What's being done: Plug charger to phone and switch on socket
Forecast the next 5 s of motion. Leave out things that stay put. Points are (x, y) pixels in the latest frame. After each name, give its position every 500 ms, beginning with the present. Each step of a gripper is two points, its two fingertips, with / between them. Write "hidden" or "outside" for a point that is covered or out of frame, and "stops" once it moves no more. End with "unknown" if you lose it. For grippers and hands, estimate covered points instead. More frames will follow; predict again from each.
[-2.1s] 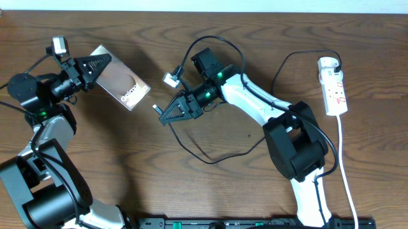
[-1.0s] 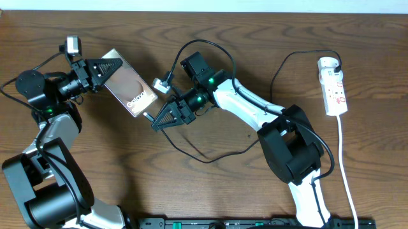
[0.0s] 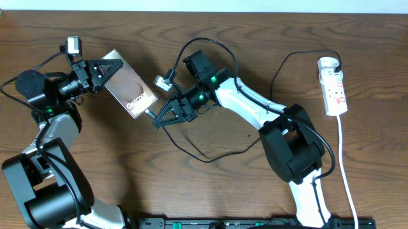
Galaxy smartphone: (129, 83) (129, 83) (130, 82) (131, 80) (131, 79) (131, 78) (130, 75) (130, 74) stops
robot's left gripper: (121, 62)/(120, 62) (120, 62)/(120, 62) (122, 60)/(122, 60) (122, 60)/(122, 59) (123, 58)/(123, 58) (122, 56)/(121, 56) (120, 54)/(120, 54) (120, 54)/(120, 54) stops
robot's right gripper: (155, 124)/(155, 124) (157, 122)/(157, 122) (157, 121)/(157, 121) (157, 120)/(157, 120) (158, 118)/(158, 118) (158, 115)/(158, 115) (158, 113)/(158, 113) (160, 110)/(160, 110) (161, 110)/(161, 110) (160, 108)/(160, 108) (160, 106)/(160, 106)

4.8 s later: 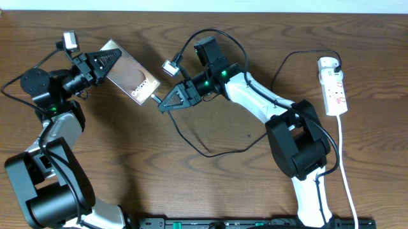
Galaxy smartphone: (129, 72) (129, 71) (128, 70) (127, 68) (129, 68) (136, 75) (134, 78) (128, 74) (124, 71) (120, 69) (121, 69)
robot's left gripper: (120, 52)/(119, 52) (118, 50)/(118, 50) (116, 49)/(116, 49) (116, 48)/(116, 48) (119, 49)/(119, 49) (126, 53)/(126, 53) (129, 58)/(129, 57) (112, 51)/(112, 51) (108, 49)/(108, 48) stops
robot's right gripper: (160, 107)/(160, 107) (159, 105)/(159, 105) (158, 103)/(158, 103) (158, 102)/(158, 102) (158, 101)/(158, 101) (158, 100)/(158, 100) (157, 100)/(157, 100) (156, 101)/(156, 101) (154, 103)/(154, 103) (152, 100)/(152, 100) (150, 103)/(150, 103)

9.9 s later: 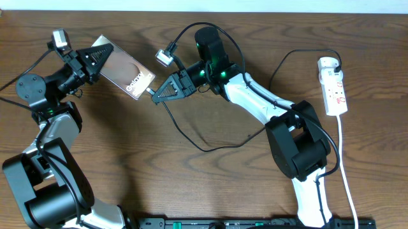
Galaxy smartphone: (124, 67) (124, 67) (126, 66) (136, 73) (127, 73) (118, 74) (111, 78) (115, 100) (117, 123) (119, 128) (124, 129)
black charger cable: (248, 141) (248, 141) (248, 141) (249, 142) (246, 140) (242, 138) (240, 137) (246, 146) (251, 154) (253, 156) (255, 158)
robot's left gripper: (111, 47)/(111, 47) (112, 47)/(112, 47) (115, 46)/(115, 46) (128, 50)/(128, 50) (104, 51)/(104, 51) (96, 53)/(96, 53) (97, 55)/(97, 55) (111, 90)/(111, 90) (104, 116)/(104, 115) (112, 118)/(113, 118) (112, 124)/(114, 119)
robot's right gripper: (154, 99)/(154, 99) (154, 99)/(154, 99) (154, 98)/(154, 98) (154, 97)/(153, 98) (156, 96)/(153, 94) (178, 70)/(182, 75) (208, 82)/(231, 86) (219, 76)/(248, 74) stops

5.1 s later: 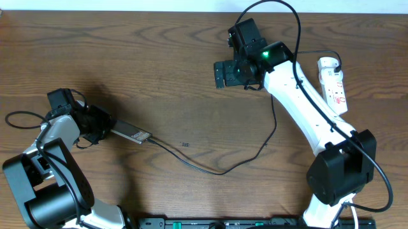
robot's left gripper: (112, 124)/(114, 119) (110, 127)/(116, 116) (106, 126)/(116, 111) (90, 98)/(112, 88) (112, 93)/(141, 89) (111, 92)/(142, 88) (111, 92)/(141, 88) stops
robot's right gripper: (218, 78)/(248, 75) (218, 79)/(248, 76) (218, 79)/(248, 76) (223, 79)/(254, 76) (269, 68)/(302, 71) (343, 60)/(374, 74) (339, 67)/(367, 73) (329, 75)/(355, 82) (317, 72)/(342, 78) stops

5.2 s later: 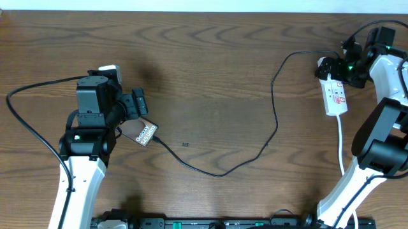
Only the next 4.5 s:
robot's left gripper: (111, 95)/(142, 92) (111, 96)/(142, 92) (111, 96)/(142, 92) (111, 96)/(142, 92) (111, 96)/(142, 92) (112, 98)/(142, 94) (111, 98)/(142, 95) (89, 106)/(125, 104) (100, 131)/(131, 128) (101, 131)/(132, 128)
robot's right gripper: (317, 74)/(342, 80) (314, 76)/(339, 83) (315, 77)/(339, 84) (312, 78)/(336, 84) (318, 80)/(345, 89) (357, 55)/(389, 75) stops

